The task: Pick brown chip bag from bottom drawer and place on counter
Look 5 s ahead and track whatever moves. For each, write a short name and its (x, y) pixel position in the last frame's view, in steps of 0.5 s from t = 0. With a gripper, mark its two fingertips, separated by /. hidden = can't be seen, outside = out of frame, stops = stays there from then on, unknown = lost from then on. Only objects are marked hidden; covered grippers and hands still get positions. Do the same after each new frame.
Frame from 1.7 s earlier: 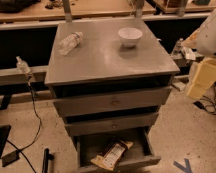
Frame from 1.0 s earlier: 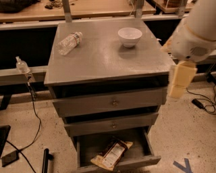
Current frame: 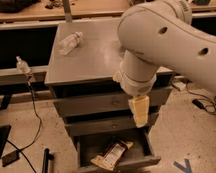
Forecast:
robot gripper with yellow fingers: (113, 78)/(140, 126) (109, 85)/(137, 129) (105, 91)/(134, 131) (99, 88)/(131, 127) (96, 90)/(129, 126) (86, 98)/(121, 129) (76, 105)/(113, 131) (73, 113)/(111, 132) (87, 123)/(126, 132) (98, 130)/(136, 132) (107, 134)/(143, 137)

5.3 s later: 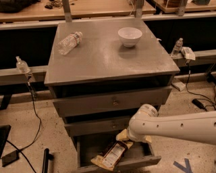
robot gripper with yellow fingers: (117, 139)/(150, 142) (118, 139)/(150, 143) (116, 138)/(147, 142) (111, 134)/(137, 145) (110, 133)/(132, 147) (109, 135)/(129, 148) (109, 137)/(126, 150) (111, 139)/(125, 152) (112, 141)/(123, 154) (112, 144)/(122, 156) (112, 147)/(121, 158)

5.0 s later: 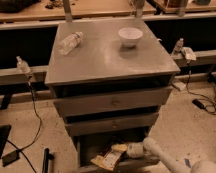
brown chip bag: (112, 154) (112, 154) (112, 155) (112, 155) (112, 154) (115, 152) (120, 150) (133, 147) (138, 147) (145, 143) (156, 134)
robot gripper with yellow fingers: (112, 147)/(121, 158) (113, 149)/(120, 157) (113, 151)/(119, 157) (113, 151)/(118, 156) (114, 151)/(117, 154) (118, 146)/(121, 149) (122, 143)/(124, 147) (136, 141)/(138, 145) (141, 141)/(143, 145) (148, 138)/(150, 142) (158, 130)/(160, 133)

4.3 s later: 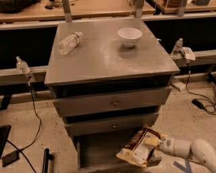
brown chip bag: (142, 146) (152, 137) (162, 128) (172, 117) (181, 100) (185, 93) (191, 79) (191, 59) (183, 51) (173, 50) (166, 52)
robot gripper with yellow fingers: (145, 141)/(147, 145) (155, 132)/(157, 136) (165, 124)/(167, 128) (175, 112)/(177, 117) (184, 94)/(186, 99) (188, 87)/(190, 92) (196, 73)/(198, 79) (199, 52)/(200, 58) (191, 43)/(192, 49) (179, 42)/(180, 48) (171, 43)/(173, 49)

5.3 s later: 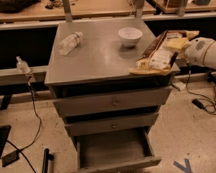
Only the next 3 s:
brown chip bag: (162, 53) (161, 59) (161, 65) stops
robot gripper with yellow fingers: (166, 44)/(168, 50) (163, 45)/(171, 56) (160, 46)/(174, 62) (163, 50)/(180, 66) (175, 43)/(193, 63) (187, 33)/(207, 59) (194, 25)/(211, 57)

